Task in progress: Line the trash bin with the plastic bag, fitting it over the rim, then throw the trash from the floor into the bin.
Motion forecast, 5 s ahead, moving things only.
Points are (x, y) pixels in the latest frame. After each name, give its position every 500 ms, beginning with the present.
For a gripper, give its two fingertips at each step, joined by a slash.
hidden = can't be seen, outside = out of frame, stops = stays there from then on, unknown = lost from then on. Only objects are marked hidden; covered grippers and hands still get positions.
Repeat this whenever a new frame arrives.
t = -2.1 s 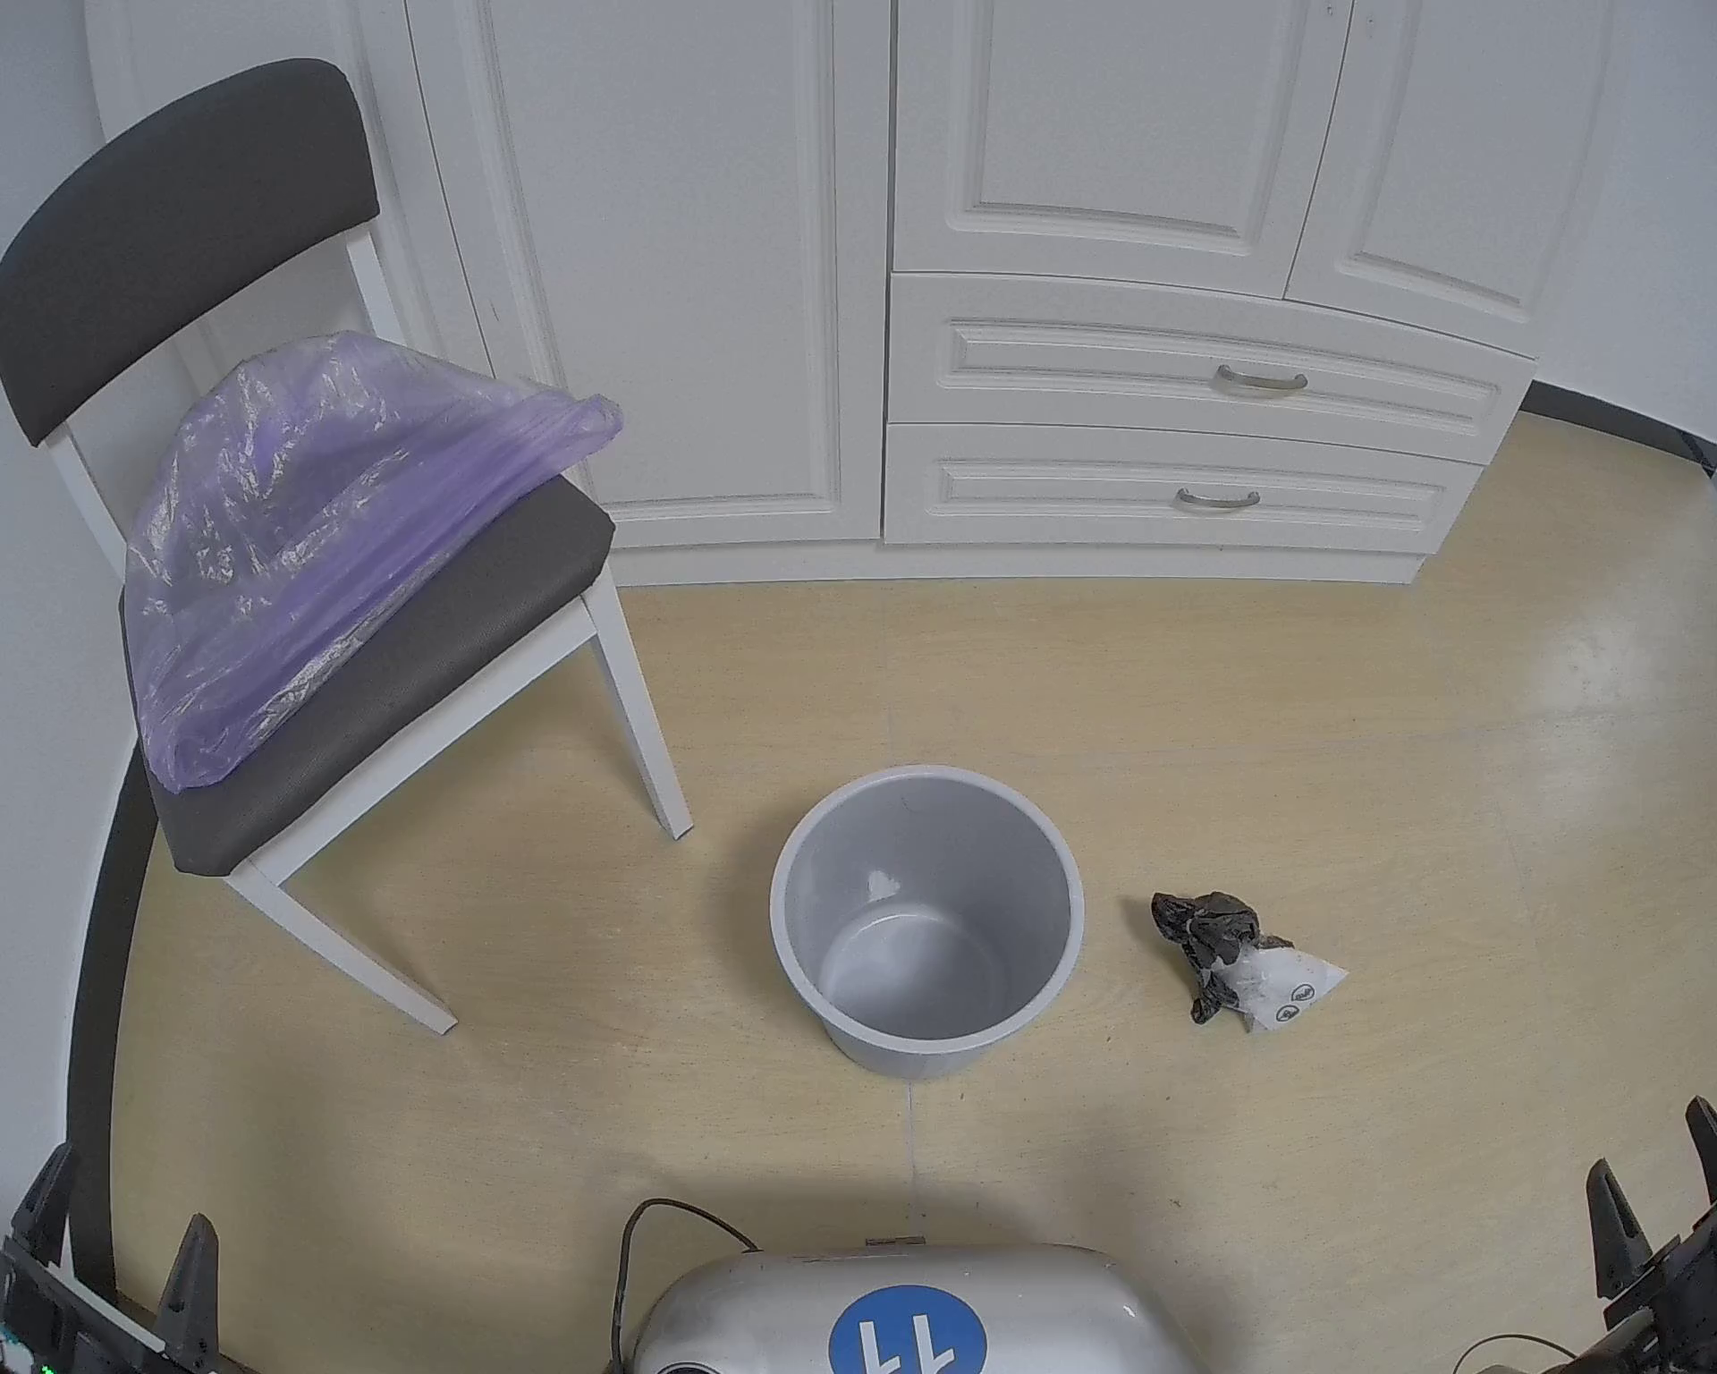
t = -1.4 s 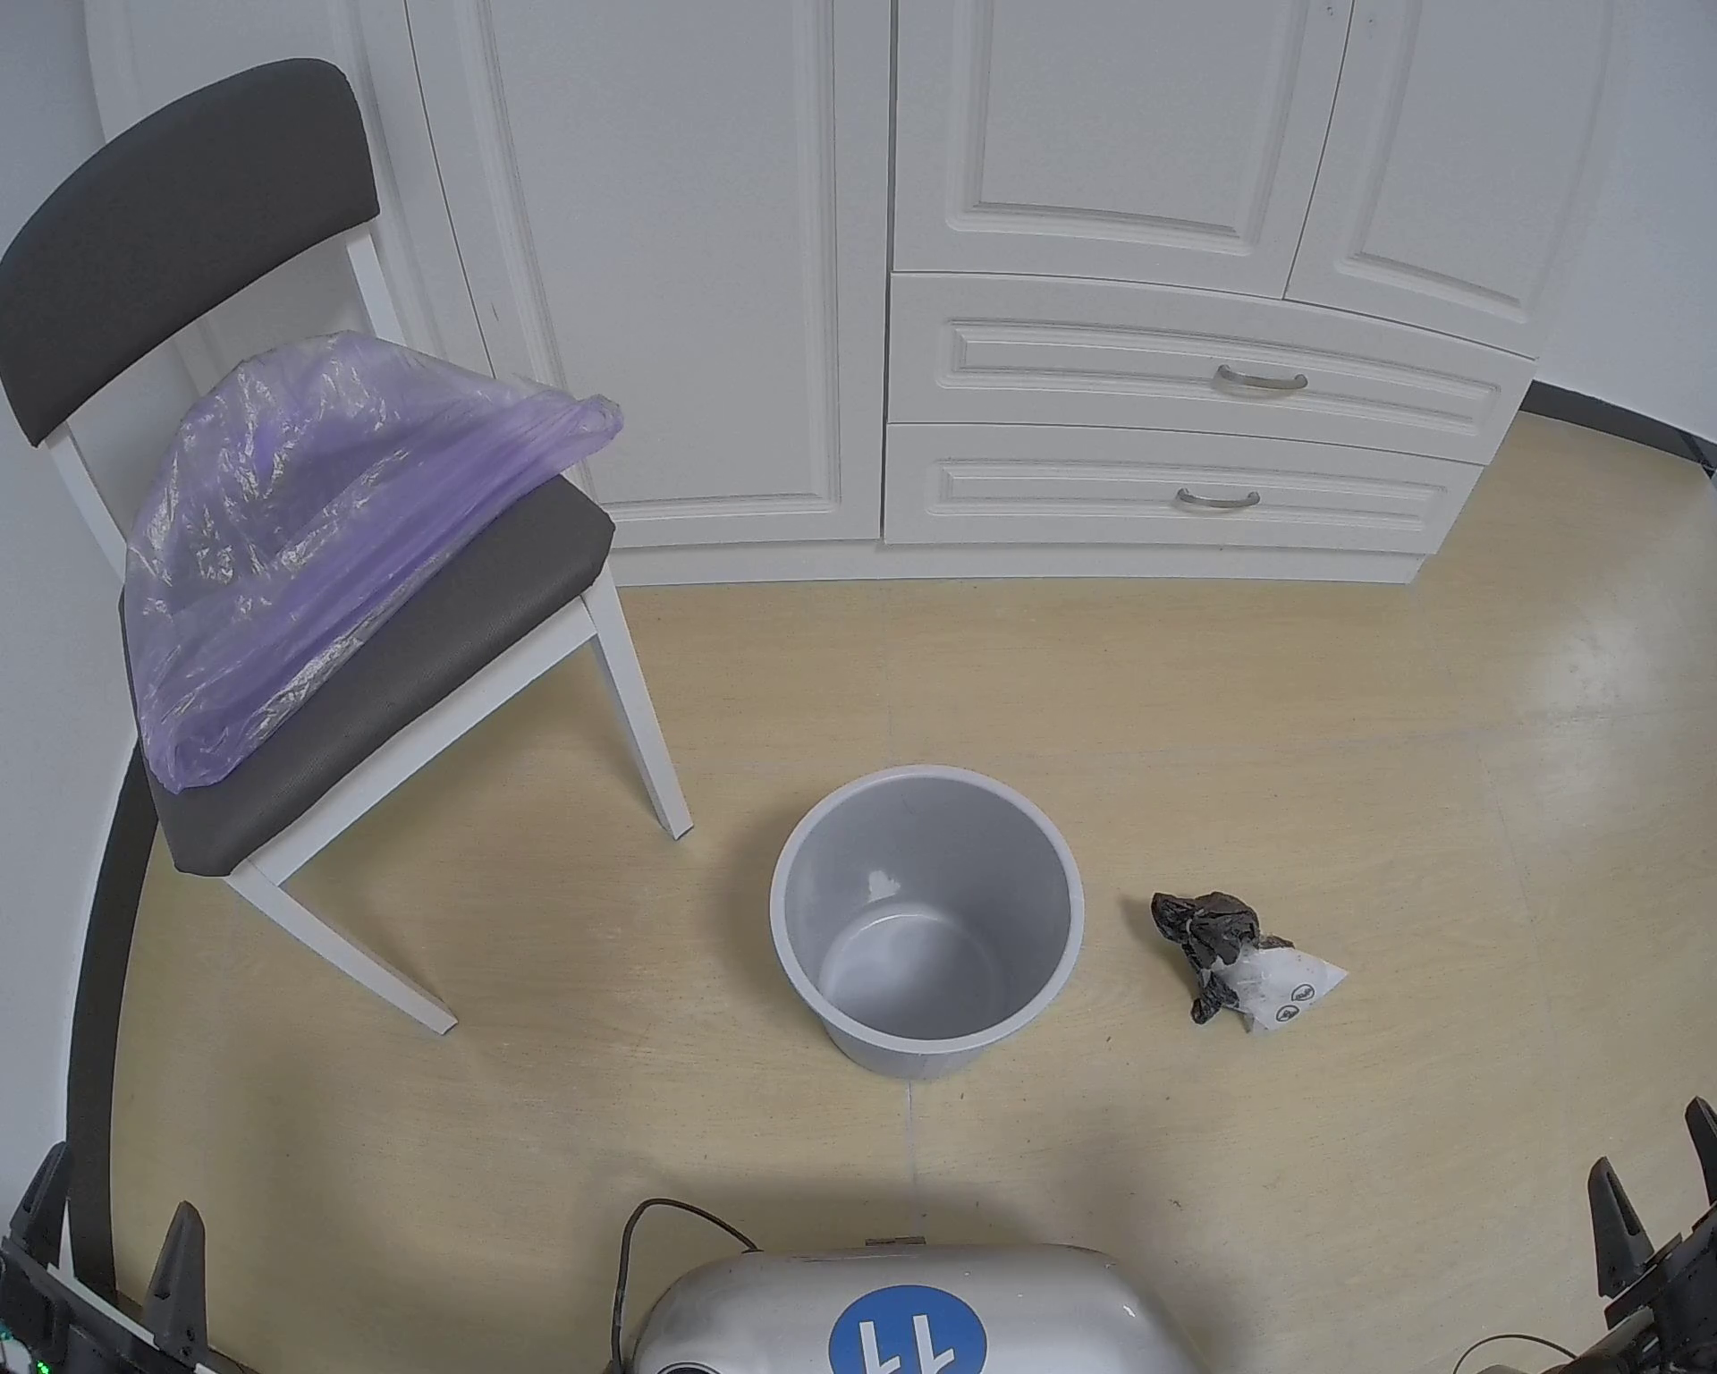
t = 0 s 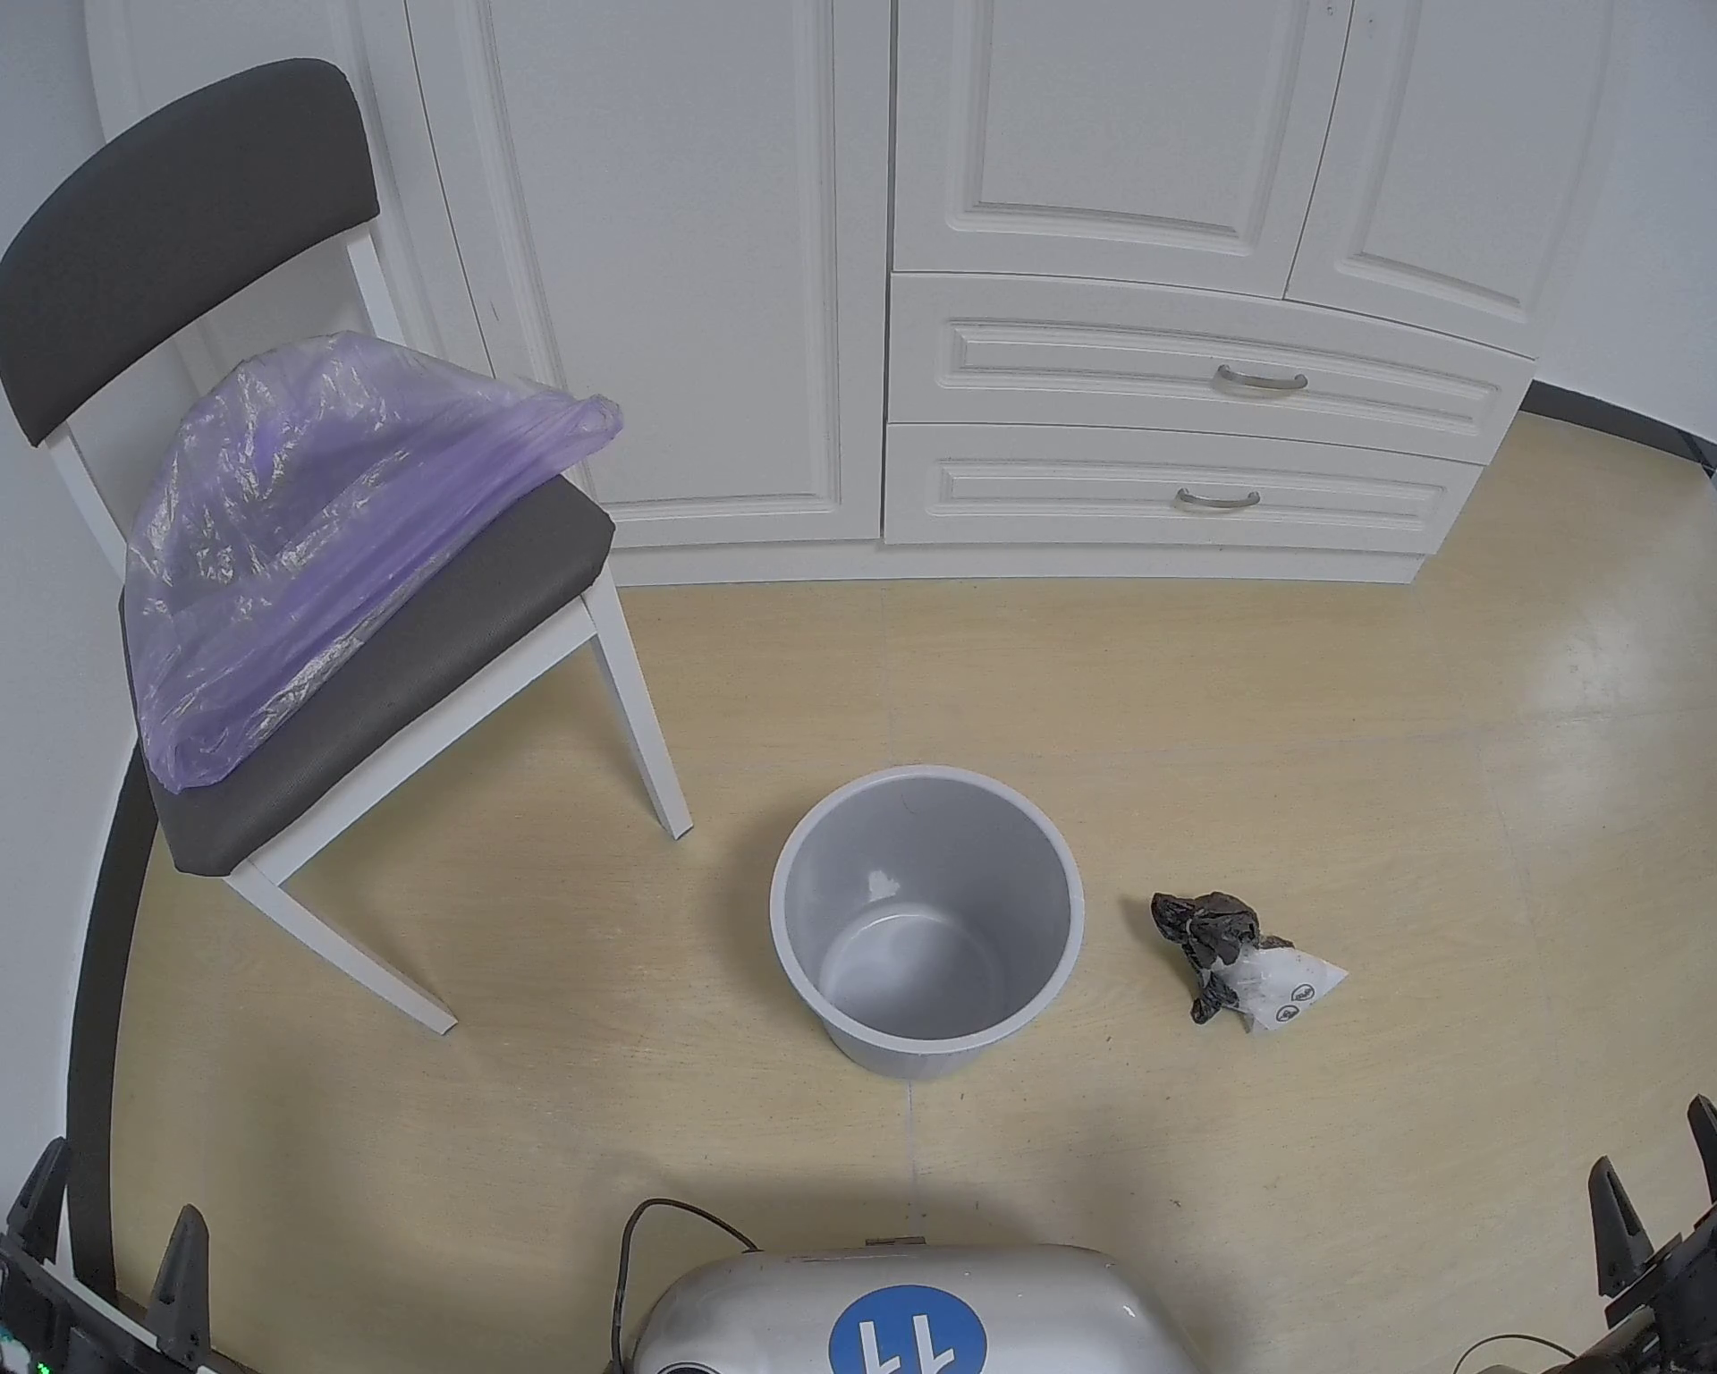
robot's left gripper: (71, 1151)/(197, 1215) outside/(87, 1128) outside/(106, 1143) (12, 1105)/(139, 1171) outside/(89, 1109) outside/(95, 869) (32, 756)/(164, 803) (76, 711)/(203, 755) (80, 725)/(201, 766) (79, 717)/(195, 749) (93, 685)/(208, 711)
robot's right gripper: (1602, 1165)/(1693, 1107) (1603, 1164)/(1694, 1106) (1604, 1162)/(1695, 1106) (1642, 1133)/(1715, 1084) (1692, 1046)/outside (1674, 764)/outside (1537, 727)/(1623, 732) (1505, 724)/(1594, 733) (1523, 709)/(1605, 725) stops

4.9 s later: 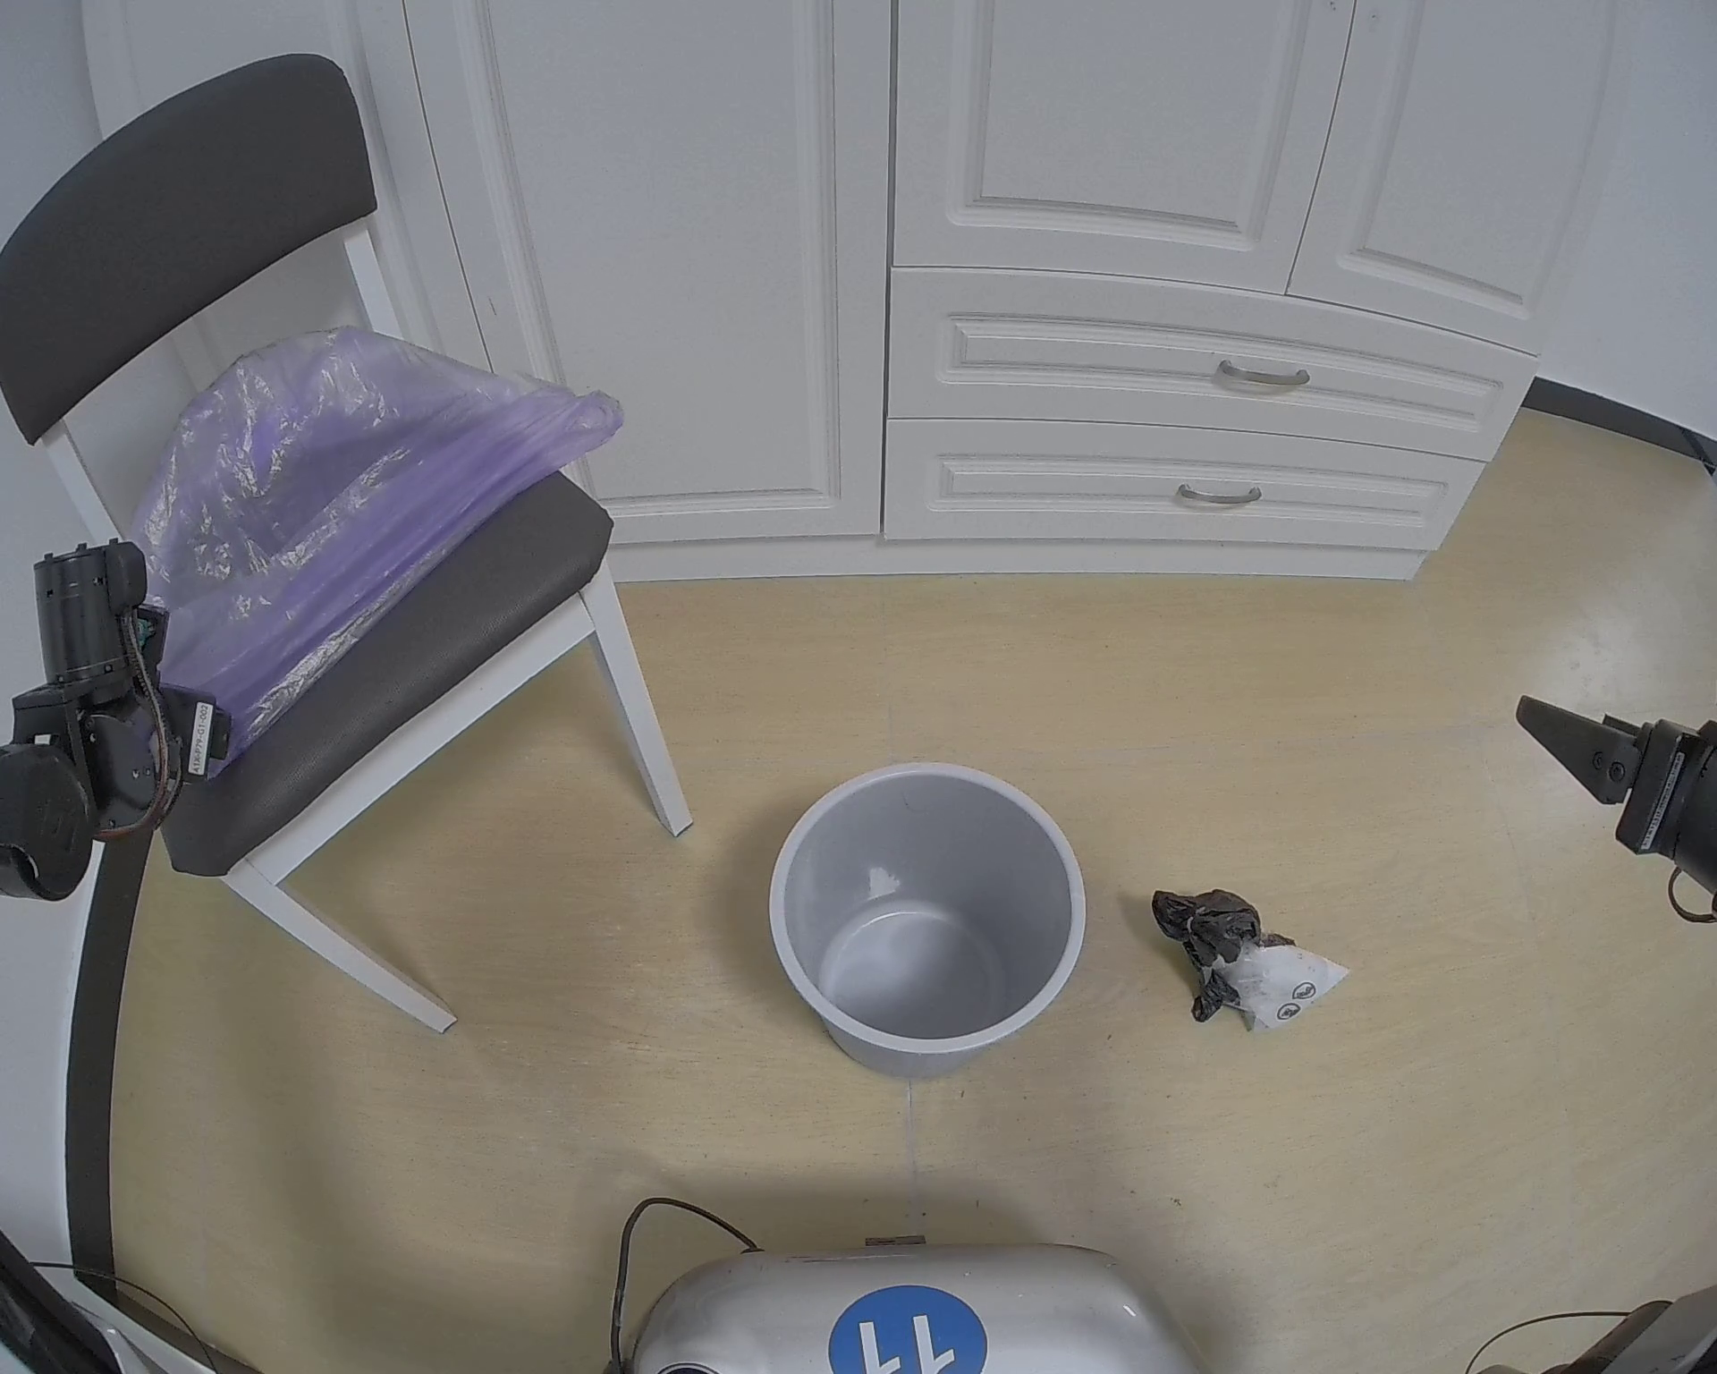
purple plastic bag: (335, 523) (335, 523) (333, 523) (336, 520) (355, 516) (372, 515) (391, 529) (478, 560) (654, 660) (813, 808) (852, 923)
robot's left gripper: (92, 692)/(208, 719) (93, 687)/(207, 714) (87, 703)/(199, 729) (136, 702)/(144, 703) (177, 661)/(184, 662) (257, 549)/(265, 551) (261, 574)/(269, 575) (463, 557)/(473, 559) (584, 611)/(595, 615) (650, 687)/(663, 695) (682, 723)/(696, 733)
robot's right gripper: (1526, 709)/(1605, 727) (1526, 709)/(1606, 727) (1528, 711)/(1607, 728) (1526, 715)/(1605, 731) (1530, 716)/(1606, 728) (1541, 730)/(1620, 729) (1524, 761)/(1611, 754) (1463, 772)/(1558, 764) (1408, 811)/(1507, 789) (1353, 868)/(1455, 833) (1327, 915)/(1432, 874)

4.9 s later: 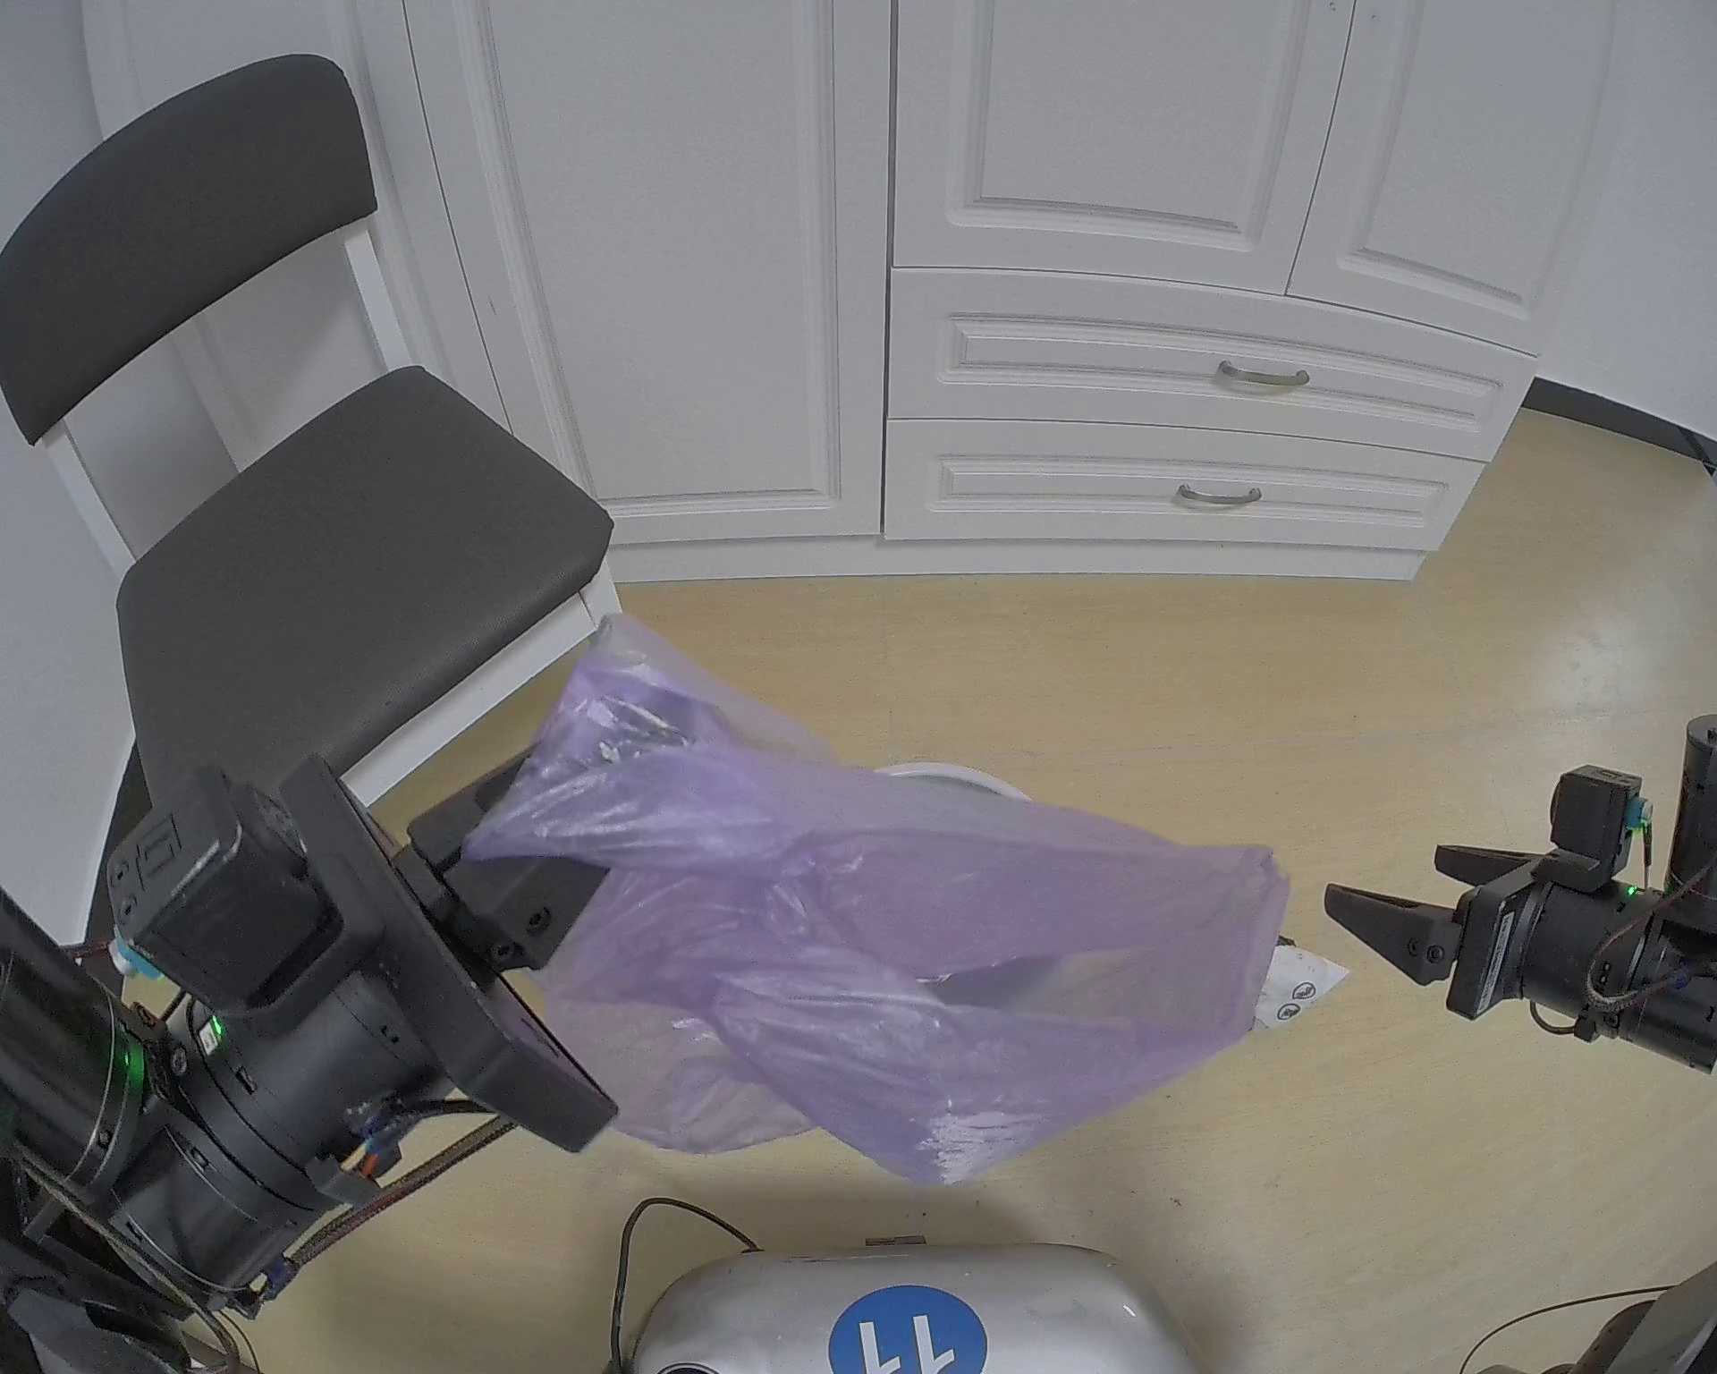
purple plastic bag: (864, 918) (805, 945) (808, 939) (803, 933) (802, 938) (777, 932) (751, 926) (747, 974) (752, 1001) (781, 994) (823, 974)
robot's left gripper: (674, 719)/(686, 729) (717, 739)/(731, 751) (734, 795)/(749, 808) (717, 760)/(732, 772) (745, 766)/(761, 780) (702, 725)/(717, 740) (666, 725)/(680, 744) (672, 769)/(687, 790) (708, 809)/(722, 831) (729, 836)/(744, 859) (779, 843)/(794, 863)
robot's right gripper: (1334, 896)/(1439, 858) (1259, 1023)/(1368, 959) (1192, 951)/(1296, 904) (1181, 965)/(1279, 922) (1148, 988)/(1248, 948) (1122, 978)/(1205, 957) (1128, 916)/(1187, 890) (1103, 989)/(1162, 962) (1084, 1037)/(1147, 995) (1066, 1065)/(1131, 1019) (1099, 1034)/(1102, 1031)

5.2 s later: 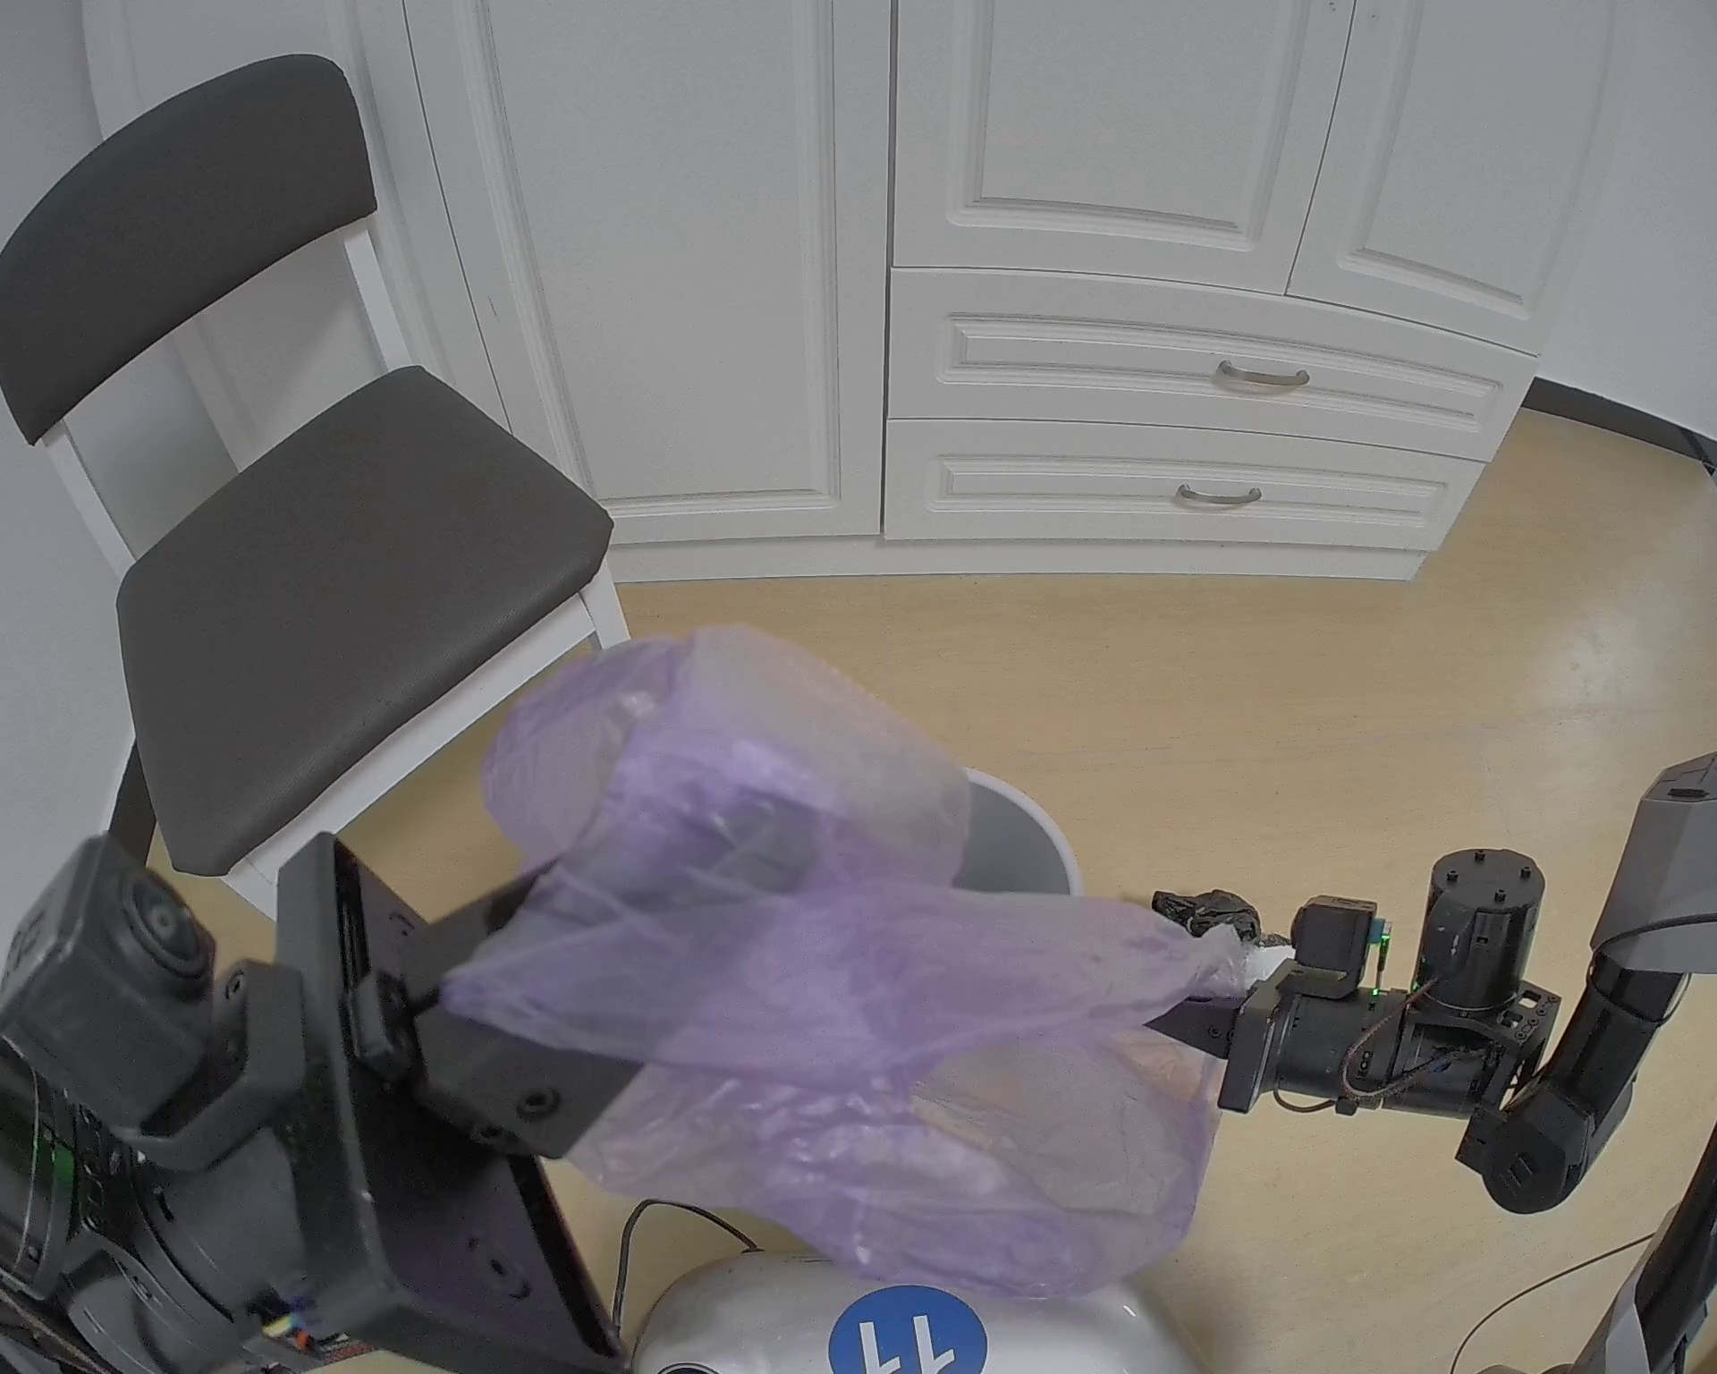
purple plastic bag: (840, 966) (939, 953) (1011, 953) (1054, 924) (1067, 920) (1065, 912) (1061, 902) (1048, 883) (1015, 846) (981, 809) (956, 800)
robot's left gripper: (791, 819)/(806, 835) (832, 829)/(847, 841) (825, 819)/(837, 827) (839, 838)/(850, 844) (830, 811)/(841, 816) (797, 760)/(808, 765) (743, 724)/(755, 727) (715, 699)/(726, 701) (686, 674)/(697, 676) (684, 651)/(694, 652) (675, 631)/(685, 631)
robot's right gripper: (1118, 1003)/(1122, 1001) (1173, 955)/(1176, 953) (1225, 940)/(1229, 939) (1282, 853)/(1287, 853) (1287, 867)/(1293, 866) (1301, 881)/(1308, 878) (1330, 902)/(1337, 898) (1330, 859)/(1337, 855) (1280, 815)/(1287, 812) (1222, 780)/(1230, 778) (1181, 844)/(1188, 842)

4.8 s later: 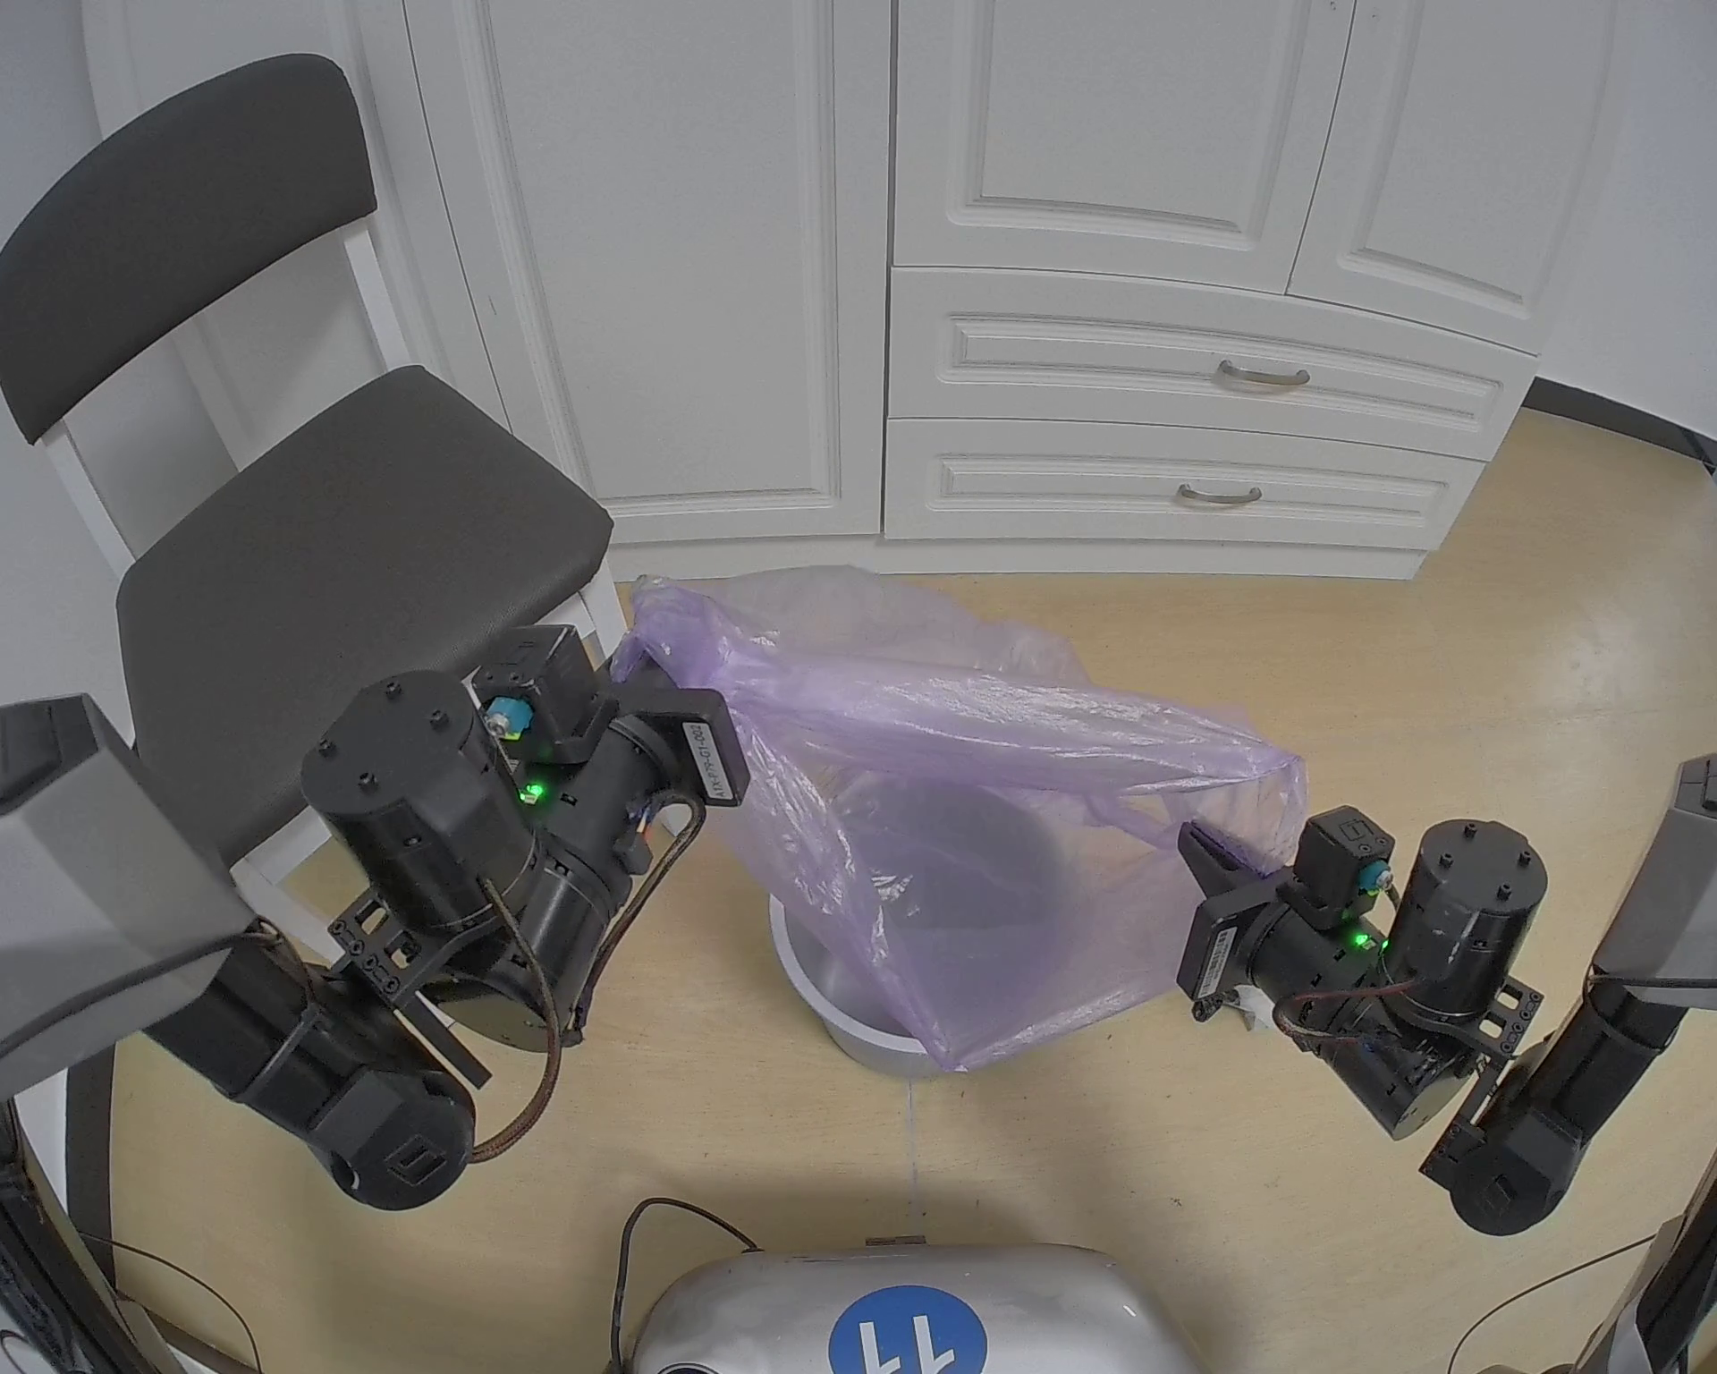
purple plastic bag: (960, 800) (949, 800) (938, 790) (931, 787) (927, 793) (932, 786) (934, 796) (937, 796) (952, 810) (962, 816) (976, 831)
robot's left gripper: (675, 628)/(685, 628) (653, 641)/(662, 640) (614, 643)/(622, 642) (608, 664)/(617, 664) (600, 674)/(608, 675) (578, 686)/(586, 686) (570, 700)/(578, 701) (575, 697)/(583, 697) (636, 702)/(645, 703) (669, 690)/(678, 690) (731, 706)/(741, 707)
robot's right gripper: (1187, 833)/(1194, 831) (1196, 847)/(1202, 846) (1230, 825)/(1237, 823) (1248, 830)/(1254, 829) (1260, 855)/(1267, 853) (1290, 840)/(1296, 839) (1310, 848)/(1316, 847) (1315, 845)/(1321, 843) (1307, 822)/(1314, 820) (1281, 820)/(1287, 818) (1256, 818)/(1262, 816)

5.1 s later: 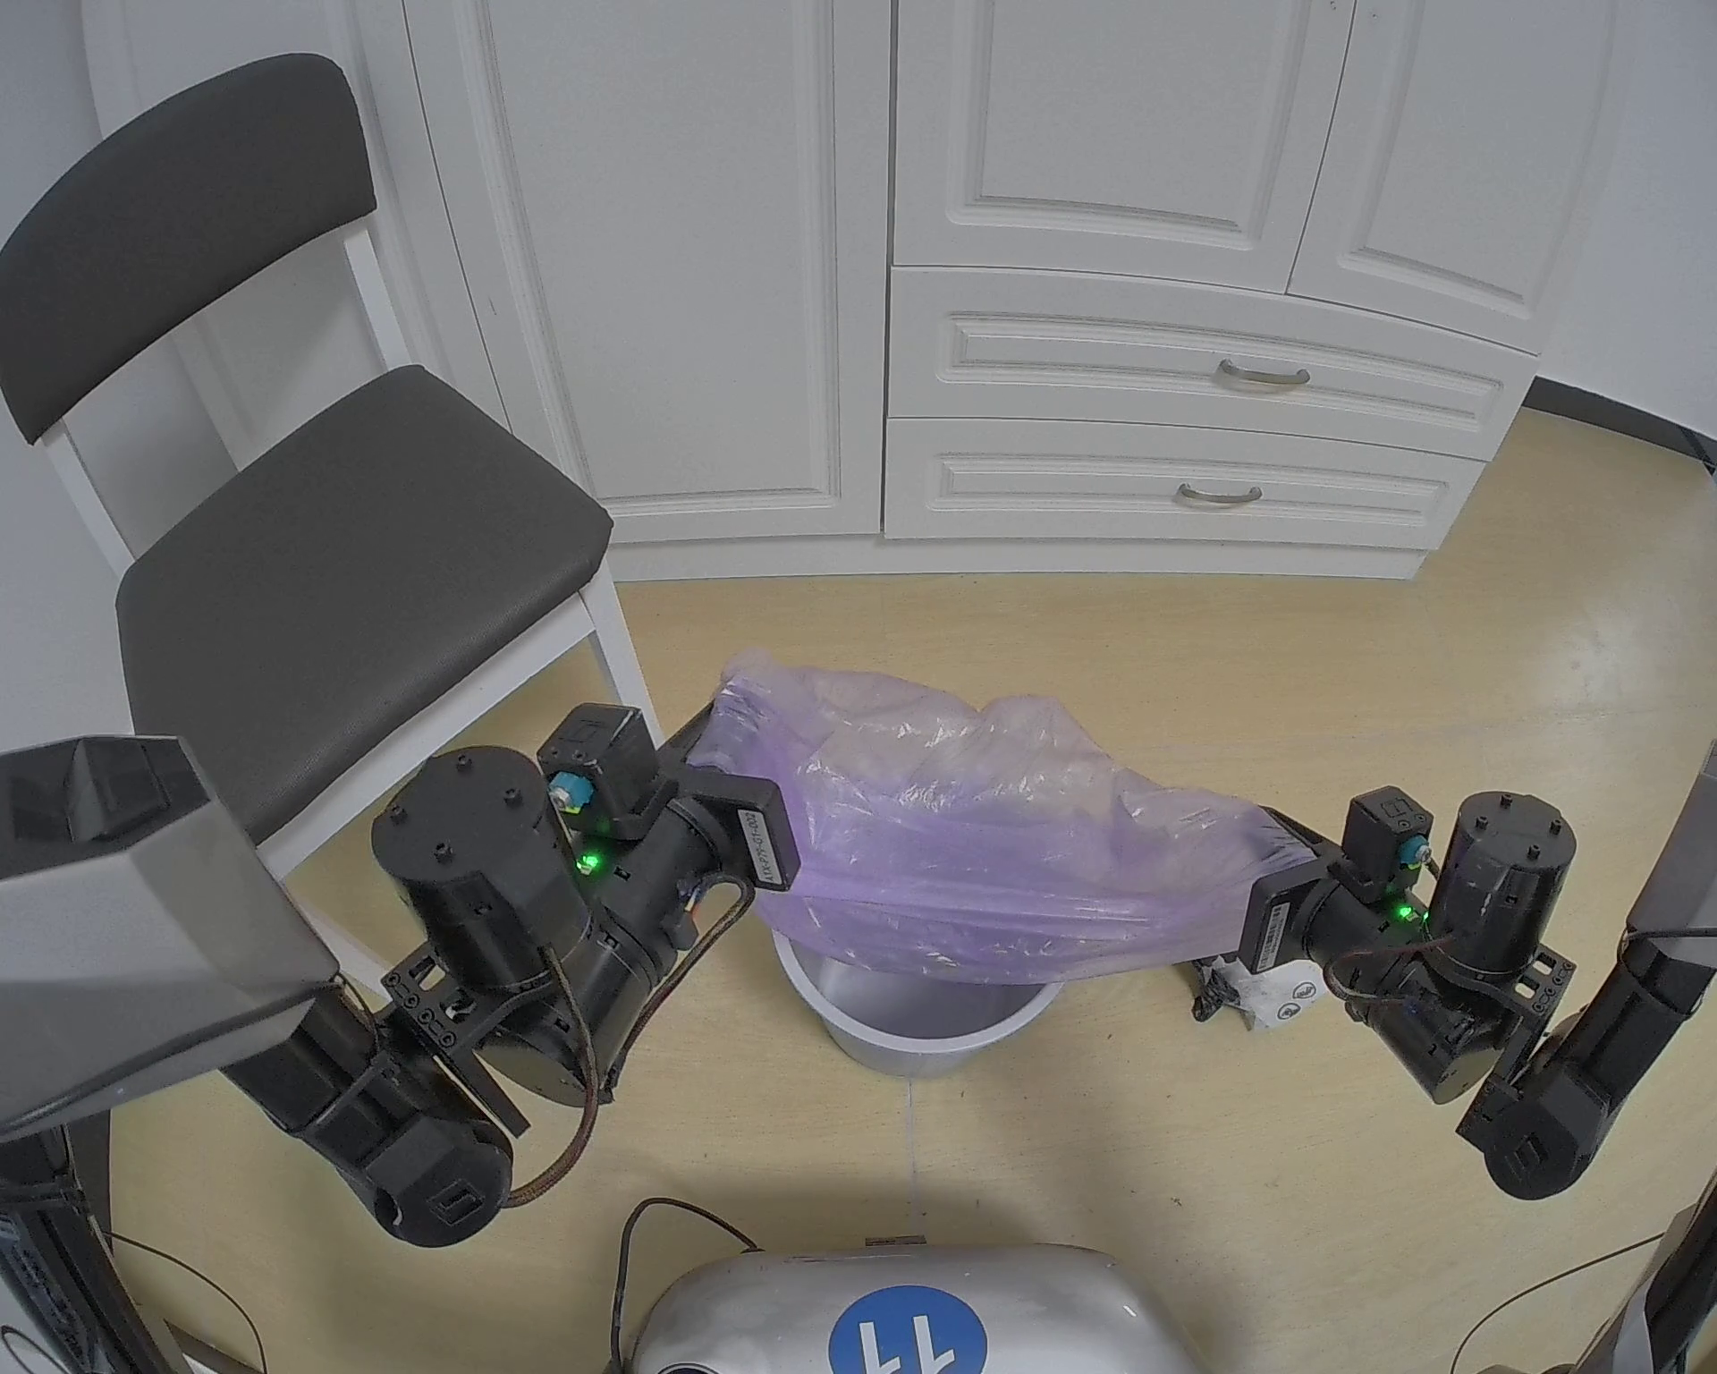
purple plastic bag: (979, 835) (979, 856) (966, 875) (966, 875) (979, 899) (969, 911) (965, 922) (963, 890) (960, 828) (942, 864) (926, 888)
robot's left gripper: (742, 709)/(751, 710) (770, 720)/(780, 721) (789, 746)/(799, 747) (808, 746)/(818, 747) (857, 765)/(868, 767) (886, 773)/(897, 774) (883, 773)/(894, 774) (861, 686)/(871, 685) (946, 687)/(955, 684) (968, 753)/(977, 751) (971, 804)/(978, 802)
robot's right gripper: (1251, 820)/(1257, 818) (1220, 837)/(1227, 835) (1188, 864)/(1195, 860) (1167, 854)/(1175, 851) (1147, 902)/(1155, 899) (1121, 921)/(1128, 918) (1117, 937)/(1124, 935) (1115, 801)/(1122, 802) (1075, 801)/(1081, 803) (1016, 856)/(1023, 858) (1017, 899)/(1023, 901)

